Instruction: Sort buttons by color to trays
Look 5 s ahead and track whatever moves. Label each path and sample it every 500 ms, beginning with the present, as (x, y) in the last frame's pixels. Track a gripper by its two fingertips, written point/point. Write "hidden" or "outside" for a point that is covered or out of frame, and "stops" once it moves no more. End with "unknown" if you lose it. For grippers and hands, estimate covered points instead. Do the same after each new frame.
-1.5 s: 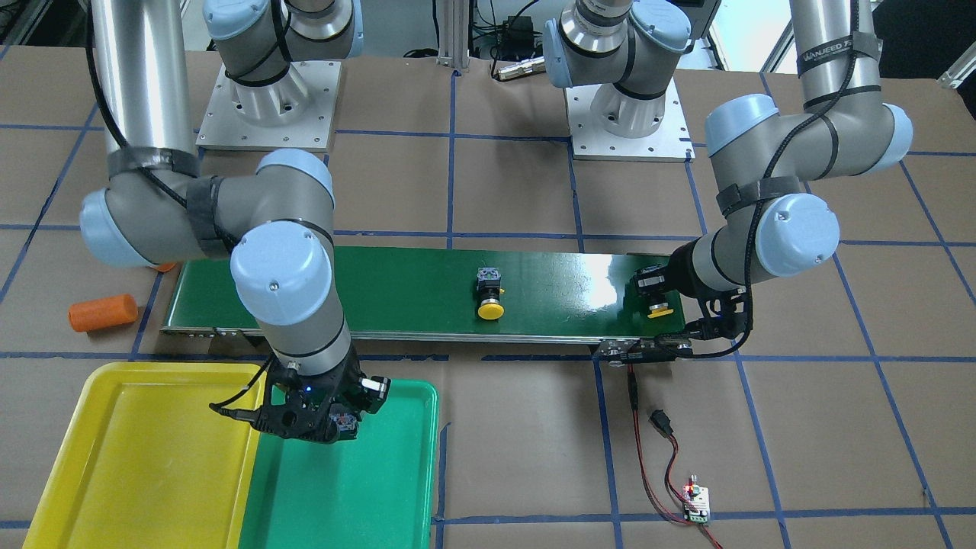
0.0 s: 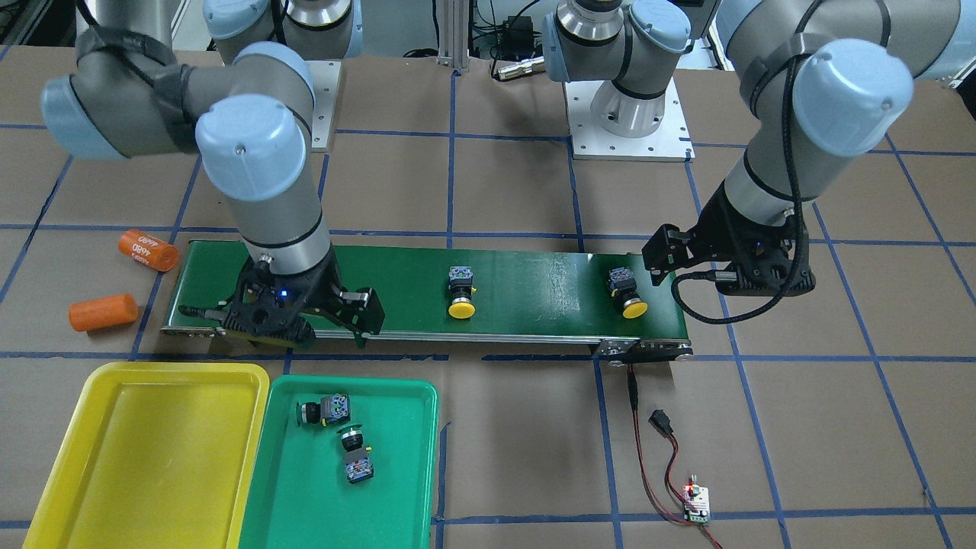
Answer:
black button with yellow cap: (461, 293) (449, 292) (438, 292) (427, 292) (416, 292) (406, 289) (342, 313) (243, 354) (143, 394) (140, 422) (146, 447)
black button with yellow cap: (627, 293) (615, 292) (604, 292) (594, 291) (583, 291) (573, 291) (563, 291) (553, 290) (544, 290) (532, 290) (520, 290)
robot's left gripper: (724, 273)/(658, 273) (729, 260)/(661, 259) (712, 246)/(643, 248) (674, 216)/(603, 218) (680, 214)/(610, 217) (685, 216)/(615, 220) (693, 218)/(623, 222) stops
robot's right gripper: (356, 309)/(292, 297) (371, 259)/(310, 250) (407, 264)/(346, 260) (436, 279)/(378, 278) (437, 294)/(383, 293) (417, 296)/(394, 296) (386, 305)/(364, 303) (247, 356)/(223, 351) (149, 408)/(125, 404) (136, 442)/(112, 438) (142, 455)/(94, 448)

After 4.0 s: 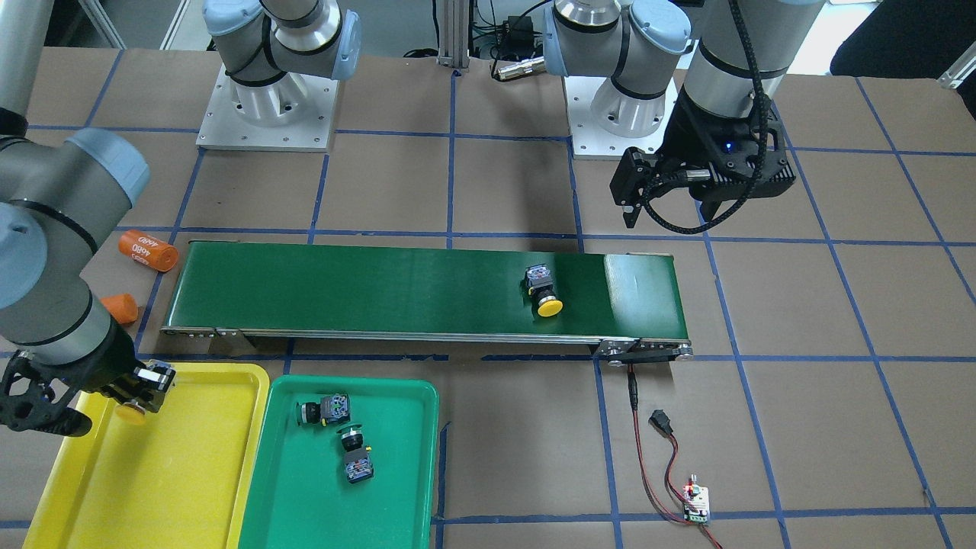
black button with yellow cap: (134, 398) (140, 424) (147, 450) (149, 461) stops
black button with yellow cap: (543, 290) (531, 290) (519, 290) (507, 290) (496, 290) (486, 288) (478, 289) (470, 290) (459, 290) (448, 291) (415, 308)
robot's right gripper: (147, 412)/(123, 407) (136, 444)/(112, 440) (143, 455)/(89, 446) (183, 375)/(107, 366) (313, 273)/(236, 271) (382, 261)/(316, 262) (439, 273)/(379, 276) (472, 284)/(415, 288) (473, 288)/(418, 292) (462, 291)/(419, 293) (438, 297)/(413, 298)

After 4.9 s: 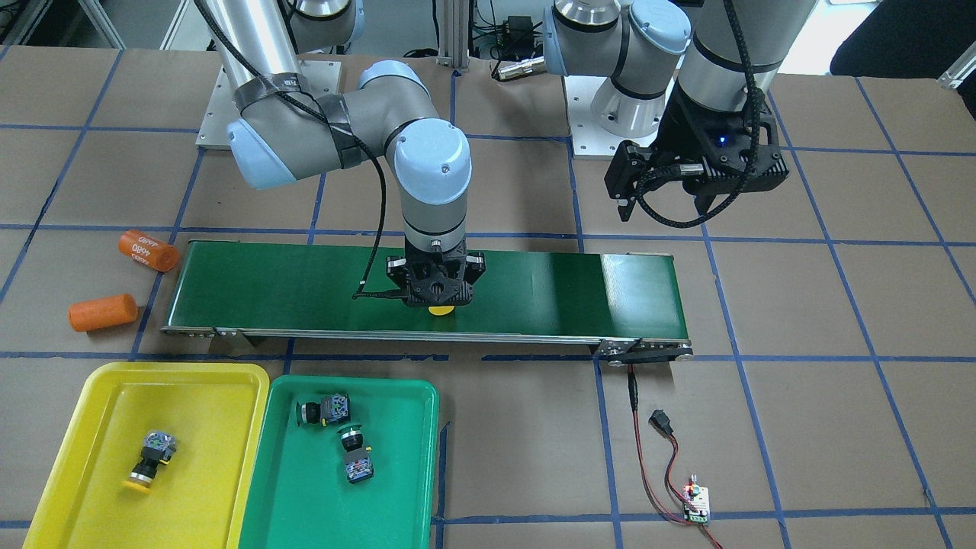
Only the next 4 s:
black button with yellow cap: (441, 291) (352, 349) (263, 406) (177, 462) (183, 465) (190, 467) stops
robot's right gripper: (445, 294)/(421, 295) (374, 333)/(347, 331) (259, 417)/(228, 413) (193, 461)/(162, 457) (190, 461)/(129, 453) (210, 329)/(133, 320) (281, 182)/(204, 175) (304, 178)/(231, 173) (276, 169)/(202, 161)

